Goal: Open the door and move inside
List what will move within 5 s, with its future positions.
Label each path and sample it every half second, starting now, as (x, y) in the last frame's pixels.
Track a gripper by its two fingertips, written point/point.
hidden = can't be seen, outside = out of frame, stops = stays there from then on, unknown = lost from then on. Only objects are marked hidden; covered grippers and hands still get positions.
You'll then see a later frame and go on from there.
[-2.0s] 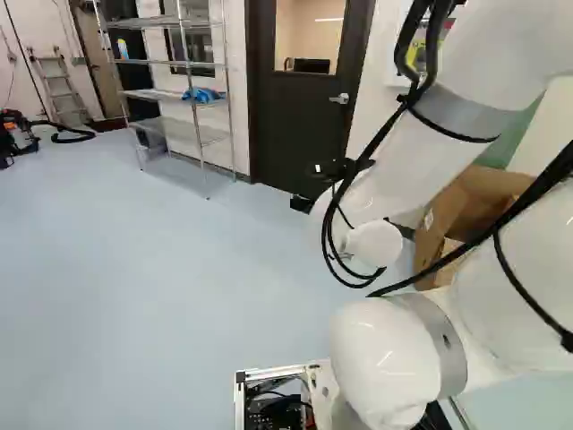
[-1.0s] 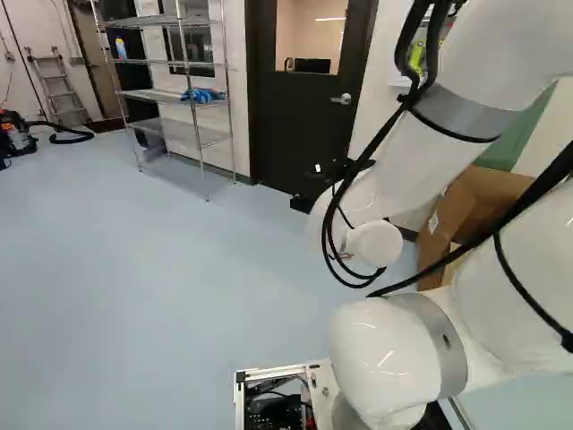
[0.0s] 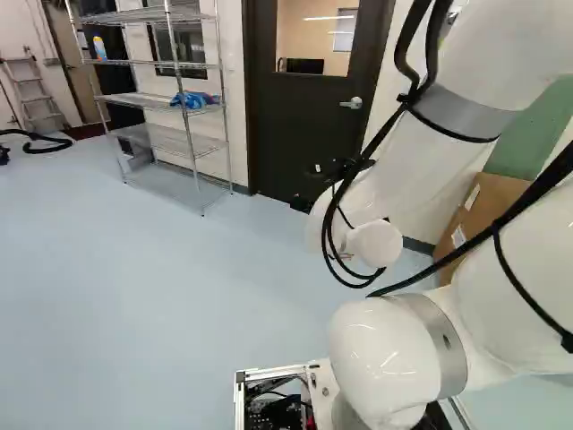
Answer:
dark door with window: (311, 102) (290, 105) (266, 109) (253, 113) (242, 116) (243, 121) (247, 126) (251, 131) stops
robot's right gripper: (297, 195)/(335, 193) (297, 195)/(335, 193) (297, 195)/(335, 193) (297, 195)/(335, 193) (297, 195)/(335, 193) (297, 195)/(335, 193) (297, 195)/(335, 193) (297, 195)/(335, 193) (296, 193)/(334, 191) (296, 182)/(334, 181) (295, 168)/(333, 167)

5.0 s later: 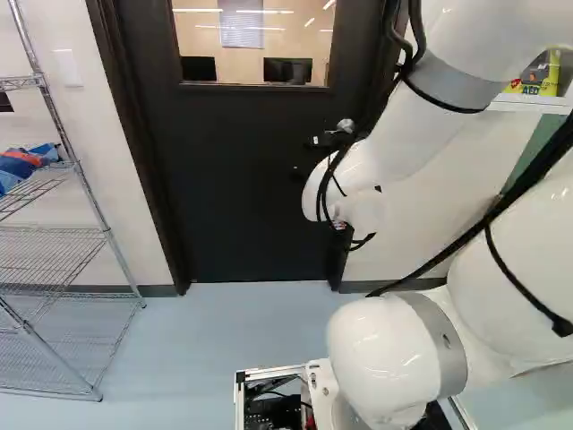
robot's right gripper: (295, 168)/(333, 167) (293, 153)/(330, 152) (292, 139)/(329, 138) (292, 125)/(328, 125) (294, 115)/(329, 116) (294, 121)/(327, 121) (299, 131)/(332, 132) (299, 141)/(331, 141) (298, 147)/(330, 147) (300, 140)/(334, 140) (301, 131)/(336, 132)

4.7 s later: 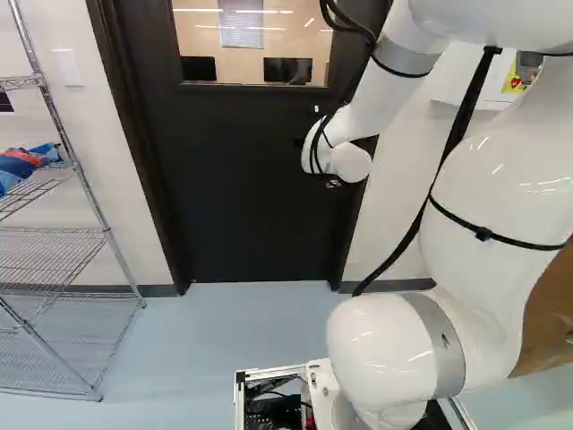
robot's right gripper: (301, 137)/(335, 137) (301, 127)/(336, 128) (301, 121)/(336, 122) (302, 119)/(336, 120) (302, 125)/(335, 126) (303, 134)/(335, 135) (302, 143)/(334, 144) (303, 150)/(334, 151) (310, 149)/(340, 153) (311, 147)/(339, 155) (306, 144)/(333, 153)

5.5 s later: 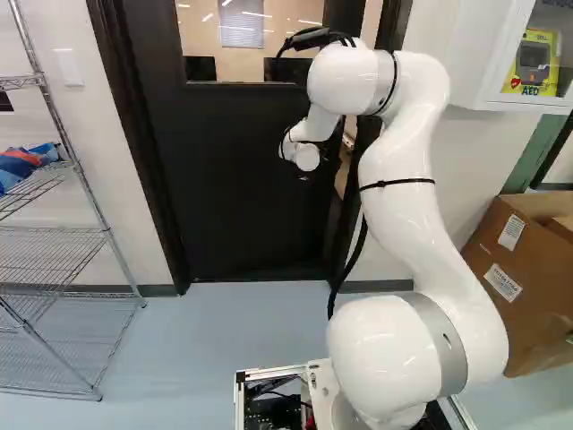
robot's right gripper: (298, 141)/(324, 150) (294, 138)/(319, 147) (291, 136)/(314, 144) (290, 136)/(314, 144) (291, 138)/(316, 146) (293, 141)/(318, 149) (294, 144)/(321, 152) (293, 148)/(321, 154) (292, 152)/(322, 157) (289, 156)/(320, 159) (285, 159)/(318, 160)

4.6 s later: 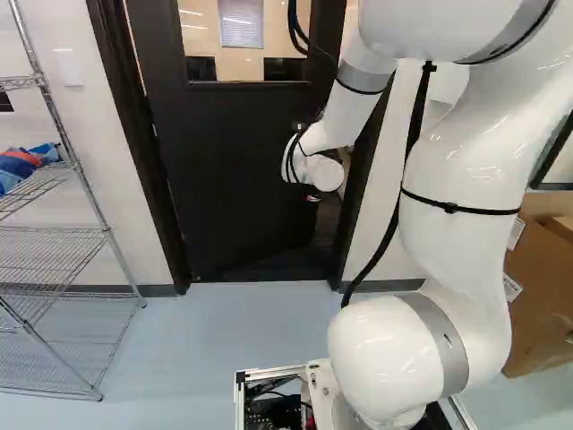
dark door with window: (242, 124) (242, 124) (242, 124) (242, 124) (242, 124) (240, 125) (238, 128) (237, 130) (235, 134) (231, 139) (224, 145)
robot's right gripper: (288, 156)/(320, 159) (285, 160)/(318, 160) (284, 165)/(319, 164) (286, 171)/(323, 170) stops

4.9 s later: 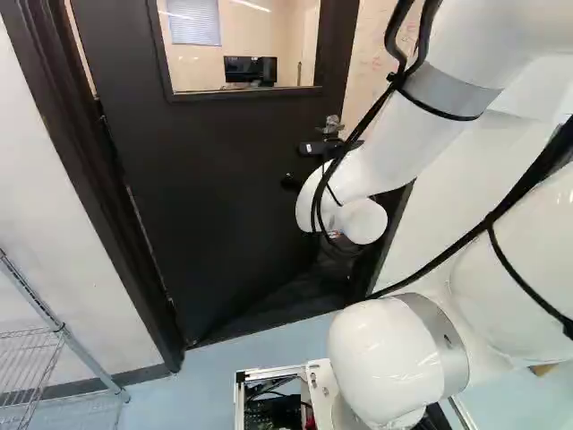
dark door with window: (223, 144) (226, 147) (230, 149) (233, 151) (233, 151) (232, 151) (227, 150) (218, 149) (209, 148) (200, 146) (191, 145)
robot's right gripper: (287, 174)/(325, 173) (287, 174)/(325, 173) (287, 174)/(325, 173) (287, 174)/(325, 173) (284, 171)/(322, 171) (278, 168)/(315, 170) (272, 165)/(308, 169) (265, 161)/(300, 166) (259, 157)/(292, 163) (251, 154)/(283, 161) (240, 151)/(272, 157)

